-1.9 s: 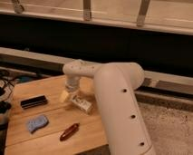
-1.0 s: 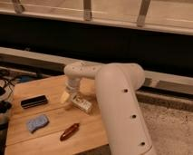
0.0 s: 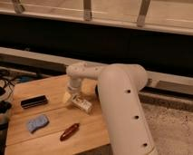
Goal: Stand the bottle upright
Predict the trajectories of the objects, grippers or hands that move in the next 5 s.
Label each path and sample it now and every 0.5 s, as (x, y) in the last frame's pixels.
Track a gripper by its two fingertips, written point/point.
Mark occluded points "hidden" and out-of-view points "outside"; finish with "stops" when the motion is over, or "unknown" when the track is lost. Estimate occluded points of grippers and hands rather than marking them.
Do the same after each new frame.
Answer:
clear bottle with white label: (81, 103) (81, 103) (80, 103) (80, 103) (81, 105) (82, 106) (83, 107) (84, 107) stops
robot's right gripper: (65, 104)/(77, 93) (64, 104)/(77, 93) (61, 104)/(75, 92) (62, 103)/(72, 94) (66, 101)/(71, 96) (69, 103)/(77, 96) (70, 101)/(74, 98) (73, 100)/(73, 99) (73, 100)/(74, 99) (73, 100)/(74, 100) (71, 99)/(71, 98)

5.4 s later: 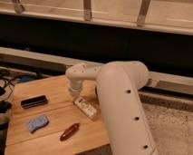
clear bottle with white label: (85, 107) (83, 104) (81, 101) (80, 98) (78, 94) (76, 91) (74, 89) (71, 89) (69, 88) (67, 87) (65, 87)
robot's right gripper: (74, 100)/(75, 99) (72, 99)/(73, 99) (73, 100)/(74, 99) (74, 100)/(75, 100) (71, 96)/(71, 95) (62, 83)/(62, 82) (63, 83)/(63, 82) (62, 83)/(63, 82) (58, 81)/(59, 80) (54, 79)/(55, 78) (55, 80)/(57, 78)

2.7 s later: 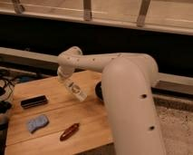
clear bottle with white label: (75, 90) (73, 89) (71, 88) (68, 88) (66, 87) (64, 86) (62, 86) (59, 85) (57, 84) (55, 84) (52, 83)
robot's right gripper: (62, 81)/(63, 80) (61, 84)/(61, 83) (62, 82)/(62, 81) (56, 80)/(56, 79) (54, 79)/(55, 78) (53, 81)/(57, 77) (54, 82)/(58, 78) (55, 82)/(57, 80) (47, 78)/(49, 76) (38, 74)/(40, 71) (38, 75)/(40, 72)

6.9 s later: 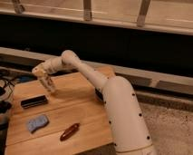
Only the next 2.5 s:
robot's right gripper: (33, 75)/(34, 72) (34, 78)/(37, 71) (35, 78)/(38, 71) (34, 75)/(35, 74) (36, 77)/(38, 72) (32, 81)/(38, 69)

